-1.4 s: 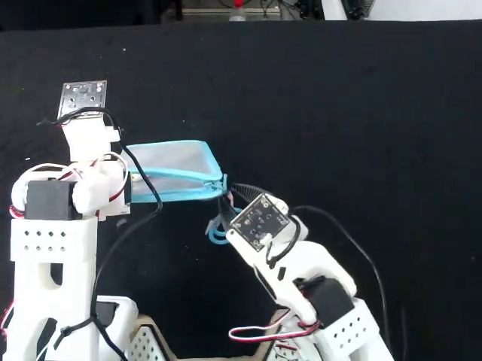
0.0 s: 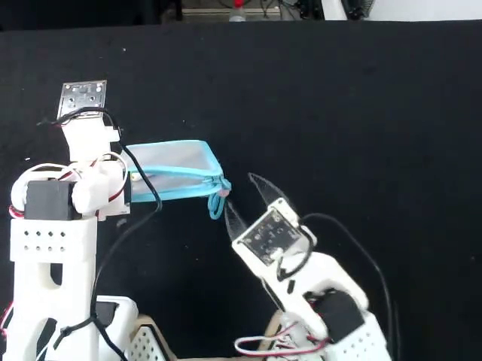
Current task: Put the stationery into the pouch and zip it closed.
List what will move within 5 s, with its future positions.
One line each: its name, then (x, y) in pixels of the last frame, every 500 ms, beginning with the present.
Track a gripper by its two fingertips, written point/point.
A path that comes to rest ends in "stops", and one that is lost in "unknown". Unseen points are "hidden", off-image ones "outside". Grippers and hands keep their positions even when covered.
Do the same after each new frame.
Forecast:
right gripper: (227, 199)/(249, 173) (223, 193)/(243, 169) (221, 192)/(237, 173) (221, 195)/(231, 183) (214, 204)/(224, 196) (199, 217)/(210, 209) (201, 212)/(218, 194) (205, 205)/(228, 179) (200, 214)/(225, 186) (192, 216)/(219, 191) (189, 211)/(218, 191)

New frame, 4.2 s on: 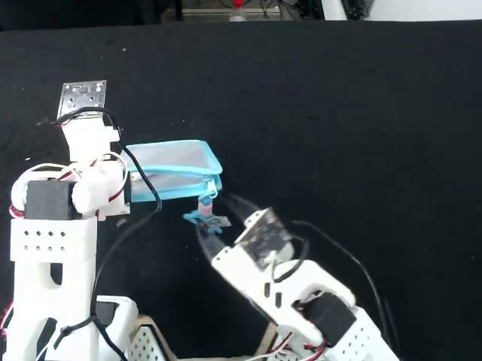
right gripper: (196, 223)/(220, 193) (190, 212)/(219, 189) (188, 211)/(217, 193) (200, 202)/(226, 178) (202, 199)/(222, 177) (206, 200)/(220, 182) (207, 202)/(222, 184) (209, 204)/(222, 187) (211, 206)/(223, 191) (212, 202)/(224, 189) (214, 202)/(226, 189)

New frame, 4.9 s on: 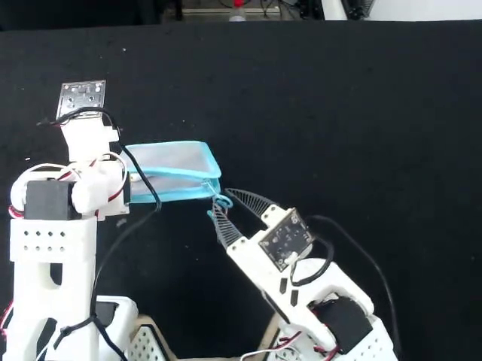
right gripper: (213, 202)/(225, 189) (215, 203)/(227, 190) (216, 202)/(222, 195) (213, 189)/(219, 183) (209, 191)/(221, 180) (207, 208)/(226, 185) (199, 217)/(215, 197) (203, 212)/(213, 204) (209, 207)/(220, 197) (203, 210)/(216, 195) (200, 211)/(213, 195)

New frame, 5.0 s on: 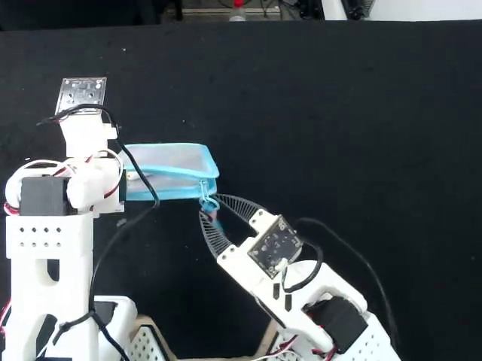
mesh zip pouch with blue trim: (161, 172) (158, 167) (155, 163) (152, 159) (149, 158) (149, 158) (148, 164) (148, 165) (148, 165) (148, 165) (144, 161)
left gripper: (125, 172)/(133, 175) (120, 166)/(132, 168) (116, 159)/(131, 160) (102, 157)/(123, 156) (83, 163)/(111, 161) (131, 208)/(159, 219) (126, 171)/(153, 181) (125, 158)/(150, 174) (125, 158)/(150, 174) (125, 158)/(150, 174) (123, 163)/(150, 173)
right gripper: (200, 211)/(213, 195) (202, 189)/(213, 176) (205, 167)/(214, 158) (204, 151)/(211, 144) (200, 142)/(206, 135) (196, 138)/(203, 131) (200, 160)/(208, 152) (192, 179)/(211, 162) (189, 186)/(211, 169) (187, 194)/(211, 175) (187, 181)/(205, 161)

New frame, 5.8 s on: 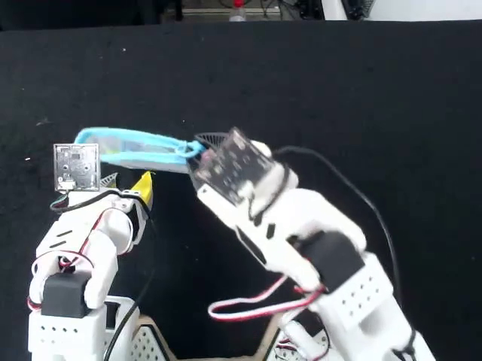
mesh zip pouch with blue trim: (138, 152) (169, 168) (168, 169) (167, 169) (161, 166) (156, 170) (152, 171) (153, 172) (157, 171) (162, 172) (164, 172)
left gripper: (118, 172)/(149, 171) (99, 150)/(130, 145) (100, 181)/(142, 178) (125, 179)/(173, 197) (122, 173)/(172, 190) (124, 165)/(167, 184) (133, 175)/(152, 183) (142, 180)/(151, 184) (149, 181)/(157, 187) (153, 184)/(160, 191) (154, 186)/(161, 193)
right gripper: (188, 158)/(196, 135) (162, 162)/(169, 141) (160, 163)/(167, 141) (160, 163)/(167, 141) (160, 164)/(167, 143) (158, 168)/(165, 148) (155, 165)/(162, 144) (160, 159)/(169, 139) (177, 139)/(187, 120) (197, 111)/(207, 94) (206, 95)/(217, 80)

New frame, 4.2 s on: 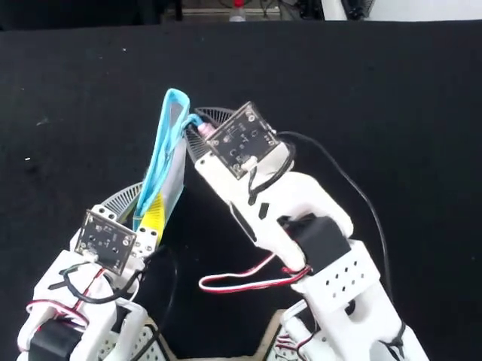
mesh zip pouch with blue trim: (159, 171) (163, 172) (164, 172) (164, 172) (159, 172) (158, 168) (173, 160) (188, 151) (198, 162) (204, 193) (204, 193)
left gripper: (151, 181)/(159, 188) (154, 186)/(161, 193) (154, 186)/(161, 193) (154, 186)/(161, 193) (148, 190)/(155, 197) (140, 187)/(149, 193) (161, 170)/(169, 176) (182, 153)/(190, 159) (195, 138)/(212, 150) (160, 141)/(187, 156) (120, 184)/(136, 193)
right gripper: (185, 128)/(195, 109) (204, 99)/(215, 83) (207, 93)/(218, 78) (209, 86)/(221, 73) (197, 114)/(210, 99) (230, 153)/(254, 130) (249, 179)/(267, 162) (268, 205)/(280, 194) (280, 221)/(288, 214) (280, 221)/(288, 214) (286, 224)/(293, 218)

